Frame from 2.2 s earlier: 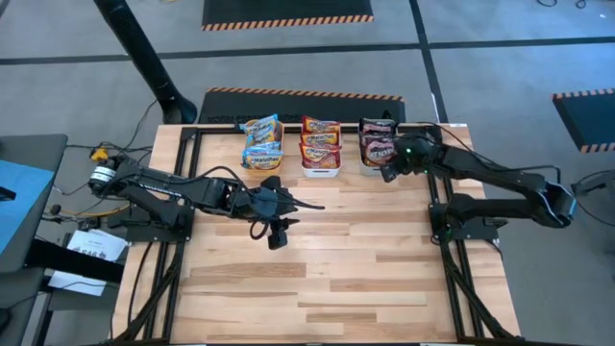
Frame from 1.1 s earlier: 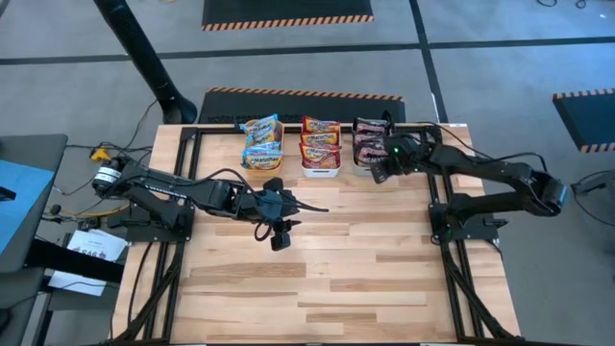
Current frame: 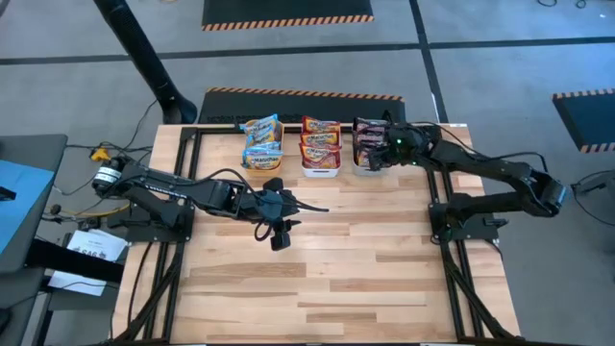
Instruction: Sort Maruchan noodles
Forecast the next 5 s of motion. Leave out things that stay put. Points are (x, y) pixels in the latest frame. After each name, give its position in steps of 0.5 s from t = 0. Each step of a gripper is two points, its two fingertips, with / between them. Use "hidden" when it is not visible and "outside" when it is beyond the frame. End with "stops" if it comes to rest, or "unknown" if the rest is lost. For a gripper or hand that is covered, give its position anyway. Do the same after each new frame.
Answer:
robot's left gripper: (300, 211)/(301, 221) (300, 211)/(301, 221) (296, 209)/(298, 218) (271, 206)/(272, 215) (258, 214)/(258, 223) (250, 220)/(248, 229) (245, 223)/(243, 231) (242, 218)/(241, 227) (239, 211)/(238, 220) stops
robot's right gripper: (371, 151)/(377, 148) (369, 157)/(375, 154) (373, 150)/(379, 147) (367, 175)/(369, 168) (366, 196)/(365, 188) (366, 209)/(365, 200) (368, 219)/(366, 211) (372, 220)/(370, 212) (378, 201)/(377, 192) (383, 204)/(381, 196) (381, 212)/(380, 203)

